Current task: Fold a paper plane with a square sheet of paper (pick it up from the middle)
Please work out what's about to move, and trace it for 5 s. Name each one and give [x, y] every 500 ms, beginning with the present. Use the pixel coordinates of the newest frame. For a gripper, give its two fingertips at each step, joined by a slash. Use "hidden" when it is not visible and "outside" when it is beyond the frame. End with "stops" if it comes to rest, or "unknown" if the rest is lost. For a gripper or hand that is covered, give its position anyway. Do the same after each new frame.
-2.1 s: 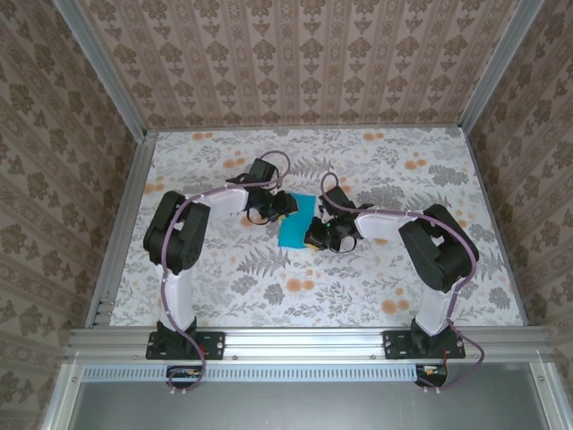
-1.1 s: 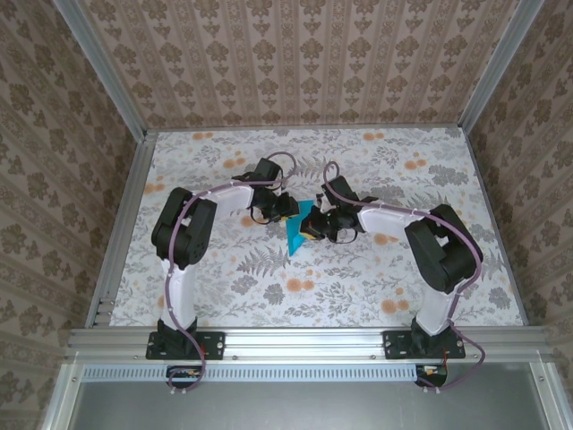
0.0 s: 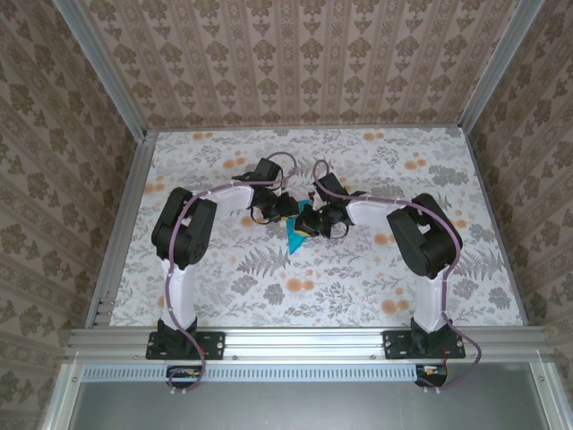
robot's left gripper: [290, 217]/[296, 215] [291, 218]/[298, 215] [291, 218]/[298, 215] [291, 218]/[298, 215] [291, 217]/[297, 215] [266, 221]/[274, 217] [276, 232]/[281, 229] [292, 240]/[294, 239] [293, 246]/[295, 245] [295, 249]/[297, 248] [295, 252]/[298, 251]

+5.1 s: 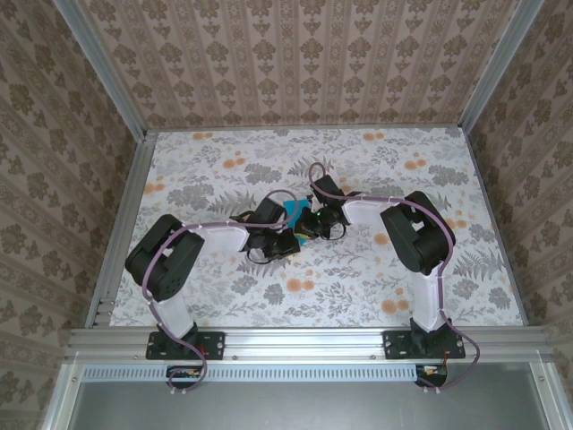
robot's right gripper: [296, 233]/[298, 234] [296, 233]/[298, 234] [296, 233]/[298, 234] [297, 232]/[298, 233] [305, 227]/[306, 227] [302, 240]/[302, 240] [302, 240]/[302, 240] [302, 239]/[302, 239] [306, 232]/[306, 233] [313, 223]/[313, 224] [318, 214]/[319, 214]

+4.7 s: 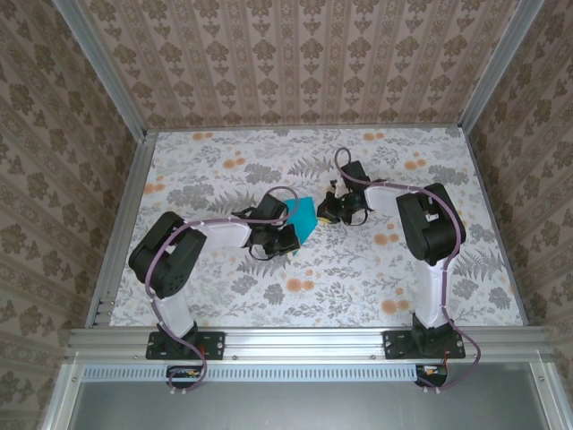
robot's left gripper: [295, 249]/[296, 249] [295, 250]/[295, 250] [295, 250]/[295, 250] [294, 250]/[295, 250] [292, 250]/[296, 249] [295, 226]/[298, 225] [291, 229]/[293, 228] [290, 228]/[292, 227] [285, 226]/[293, 224] [242, 221]/[261, 214] [231, 213]/[256, 210]
robot's right gripper: [317, 217]/[318, 217] [311, 211]/[312, 212] [303, 231]/[303, 231] [307, 232]/[307, 233] [320, 220]/[323, 222] [317, 215]/[327, 220] [309, 223]/[317, 228] [303, 227]/[309, 229] [305, 228]/[305, 228] [295, 214]/[295, 214] [297, 211]/[297, 211]

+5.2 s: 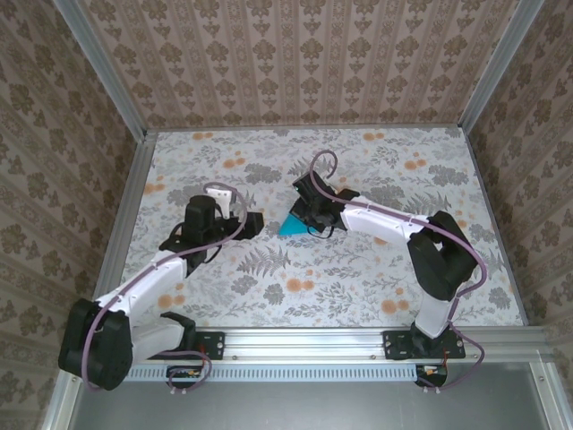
turquoise paper sheet: [303, 215] [309, 219] [315, 223] [321, 228] [323, 228] stops
robot's left gripper: [233, 213]/[259, 216] [266, 223]/[285, 236] [291, 223]/[303, 240] [299, 230]/[306, 244] [304, 227]/[309, 237] [305, 233]/[307, 236] [306, 233]/[308, 235] [308, 233]/[310, 235] [309, 233]/[311, 235] stops
robot's right gripper: [301, 214]/[301, 214] [313, 225]/[313, 225] [314, 229]/[314, 229] [315, 232]/[315, 232] [313, 231]/[313, 231] [313, 219]/[320, 231] [321, 223]/[331, 233] stops

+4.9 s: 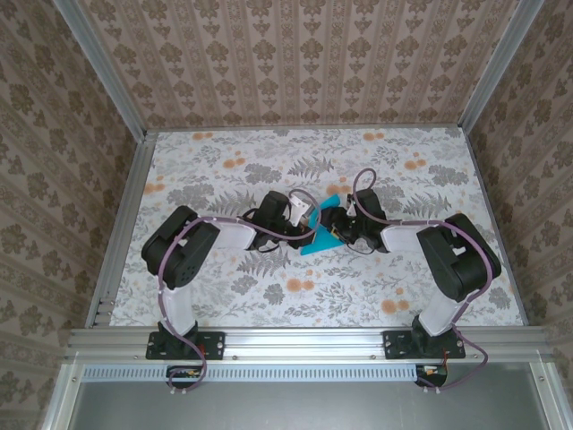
robot's left gripper: [313, 235]/[315, 236] [314, 235]/[316, 236] [311, 229]/[316, 232] [313, 229]/[317, 231] [316, 230]/[317, 231] [315, 231]/[316, 231] [303, 219]/[303, 219] [308, 227]/[308, 227] [309, 227]/[310, 227] [316, 230]/[317, 230] [318, 231]/[319, 231]
robot's right gripper: [318, 219]/[328, 229] [320, 221]/[331, 231] [323, 224]/[332, 232] [324, 223]/[333, 232] [323, 222]/[332, 231] [332, 216]/[341, 224] [334, 220]/[344, 228] [335, 221]/[343, 228] [335, 228]/[338, 231] [337, 234]/[340, 237] [331, 228]/[338, 233]

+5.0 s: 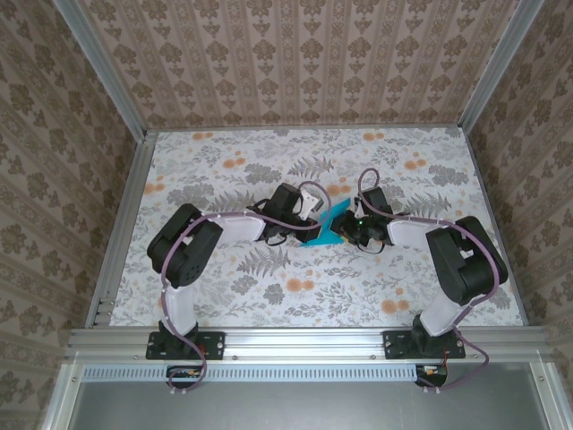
robot's left gripper: [318, 231]/[319, 231] [320, 230]/[320, 230] [320, 232]/[322, 233] [315, 230]/[321, 232] [309, 226]/[316, 228] [301, 218]/[309, 219] [301, 214]/[307, 214] [318, 219]/[320, 219] [321, 222]/[321, 222] stops

